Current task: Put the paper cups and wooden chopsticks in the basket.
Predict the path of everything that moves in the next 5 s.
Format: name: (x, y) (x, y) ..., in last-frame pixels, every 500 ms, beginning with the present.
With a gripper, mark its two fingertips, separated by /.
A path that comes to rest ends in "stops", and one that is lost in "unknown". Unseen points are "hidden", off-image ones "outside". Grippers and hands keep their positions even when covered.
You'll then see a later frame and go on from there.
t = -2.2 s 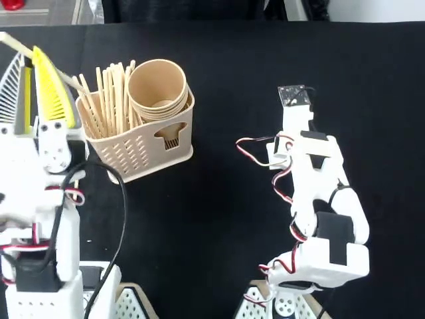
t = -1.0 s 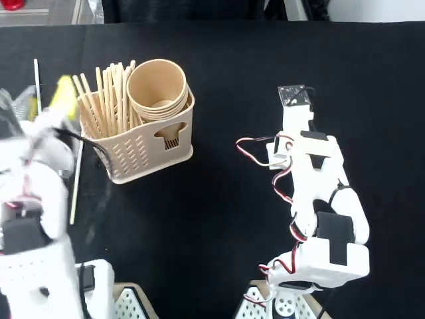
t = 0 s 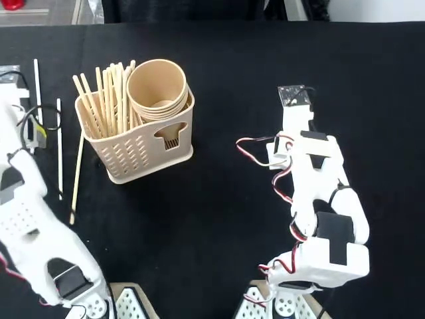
wooden chopstick: (29, 170) (47, 114) hidden (17, 171) (17, 171) (17, 171) (17, 171) (11, 178) (3, 195) (10, 142) (37, 102)
left gripper: (20, 143)/(42, 138) (40, 122)/(46, 121) (8, 129)/(16, 126) (0, 136)/(5, 128) (5, 145)/(29, 136) (11, 141)/(19, 138) (15, 142)/(23, 139) (3, 143)/(7, 140) (0, 132)/(1, 129) (0, 105)/(0, 99) (14, 84)/(23, 78)

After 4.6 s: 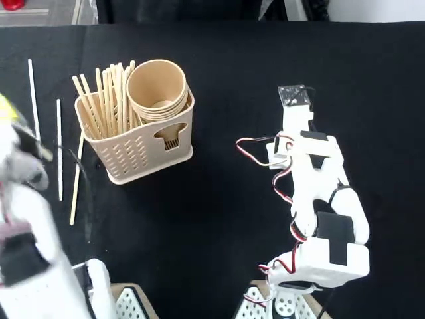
wooden chopstick: (12, 128) (44, 95) (78, 100) (97, 113) stops
left gripper: (0, 98)/(0, 92) (17, 80)/(29, 75) (43, 75)/(63, 68) (32, 102)/(54, 92) (0, 152)/(5, 143) (0, 163)/(3, 155) (0, 165)/(0, 159) (0, 168)/(0, 163) outside (0, 209)/(5, 205) (0, 197)/(12, 189)

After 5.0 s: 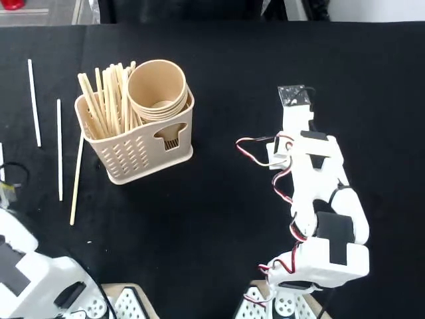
wooden chopstick: (3, 194) hidden hidden hidden hidden (32, 70) (66, 58) (88, 97) (95, 113) stops
left gripper: (0, 197)/(12, 189) (0, 185)/(8, 179) (0, 174)/(5, 168) (0, 159)/(2, 155) (0, 130)/(3, 126) (9, 44)/(19, 39) (50, 42)/(58, 39) (39, 69)/(65, 58) (20, 100)/(52, 88) (17, 132)/(41, 124) (26, 137)/(46, 131)

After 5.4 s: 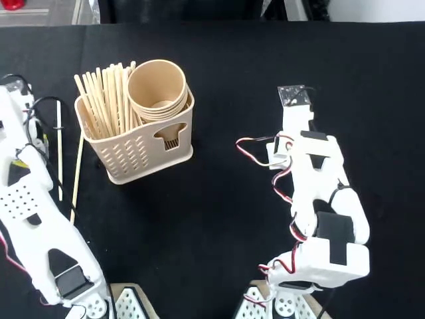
wooden chopstick: hidden (22, 156) (21, 173) (30, 178) (28, 165) (28, 163) hidden hidden (17, 146) (29, 121) (44, 89)
left gripper: (31, 144)/(39, 140) (23, 174)/(31, 171) (21, 197)/(33, 193) (11, 183)/(36, 175) (14, 160)/(36, 153) (18, 149)/(34, 143) (20, 142)/(28, 139) (13, 138)/(21, 134) (7, 128)/(15, 125) (10, 100)/(19, 96) (15, 67)/(26, 63)

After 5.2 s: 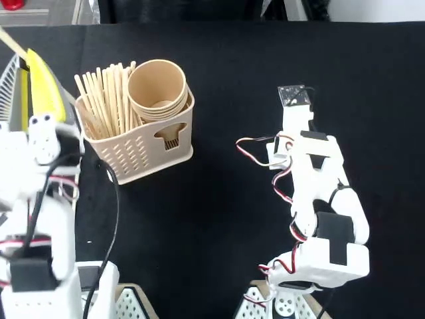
wooden chopstick: (50, 76) (78, 90) (92, 125) (92, 126) (92, 126) (91, 127) (91, 128) (90, 130) (90, 130) (92, 133) (94, 129)
wooden chopstick: (60, 150) hidden (60, 150) (60, 150) (60, 150) (56, 149) (39, 148) (17, 135) (50, 91) (84, 85) (94, 105)
left gripper: (17, 54)/(29, 49) (56, 70)/(66, 67) (62, 102)/(104, 91) (15, 135)/(46, 129) (36, 132)/(57, 127) (49, 129)/(61, 126) (28, 126)/(38, 122) (8, 116)/(13, 112) (42, 85)/(49, 82) (75, 81)/(85, 79) (72, 96)/(95, 90)

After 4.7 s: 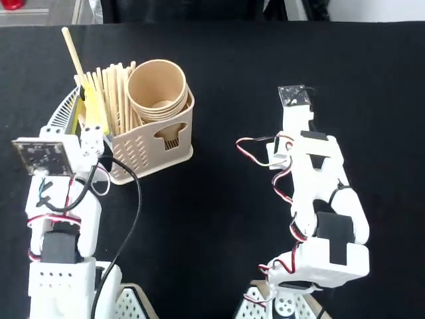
wooden chopstick: (92, 136) (95, 124) stops
wooden chopstick: (86, 90) (98, 116) stops
wooden chopstick: (78, 173) hidden hidden (78, 173) hidden hidden hidden (27, 66) (68, 81) (87, 120) (88, 124)
left gripper: (78, 86)/(88, 83) (68, 102)/(100, 94) (60, 139)/(88, 132) (52, 175)/(77, 169) outside outside outside (26, 75)/(35, 72) (60, 87)/(76, 80) (50, 95)/(80, 85) outside

